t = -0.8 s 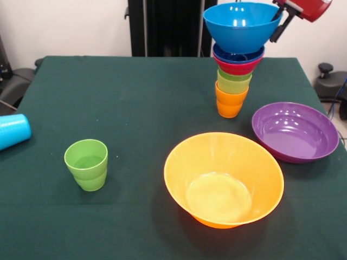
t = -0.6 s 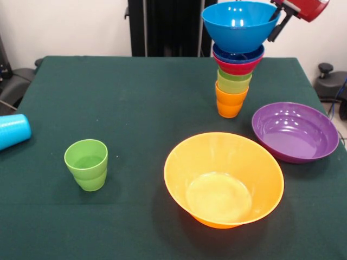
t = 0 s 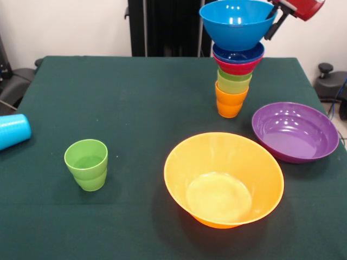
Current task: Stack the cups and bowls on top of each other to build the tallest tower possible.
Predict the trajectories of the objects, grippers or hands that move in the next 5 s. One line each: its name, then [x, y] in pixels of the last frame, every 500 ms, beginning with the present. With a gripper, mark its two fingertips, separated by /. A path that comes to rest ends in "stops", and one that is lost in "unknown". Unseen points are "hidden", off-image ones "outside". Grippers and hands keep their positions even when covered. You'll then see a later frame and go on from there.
light blue bowl: [238, 24] [236, 22] [236, 21] [234, 21] [233, 22] [234, 24] [237, 26] [237, 32] [234, 35] stops
gripper: [264, 39]/[264, 39] [260, 37]/[260, 37] [262, 36]/[262, 36] [259, 36]/[259, 36] [255, 38]/[255, 38] [258, 39]/[258, 39] [261, 40]/[261, 40] [264, 43]/[264, 43] [260, 51]/[260, 51] stops

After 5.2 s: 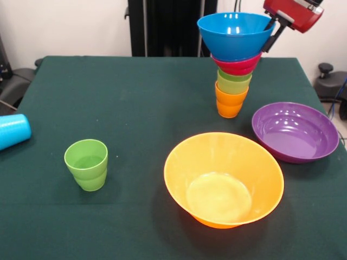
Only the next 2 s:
gripper: [261, 51]/[261, 51] [261, 51]/[261, 51] [261, 51]/[261, 51] [265, 53]/[257, 48] [269, 56]/[252, 45]

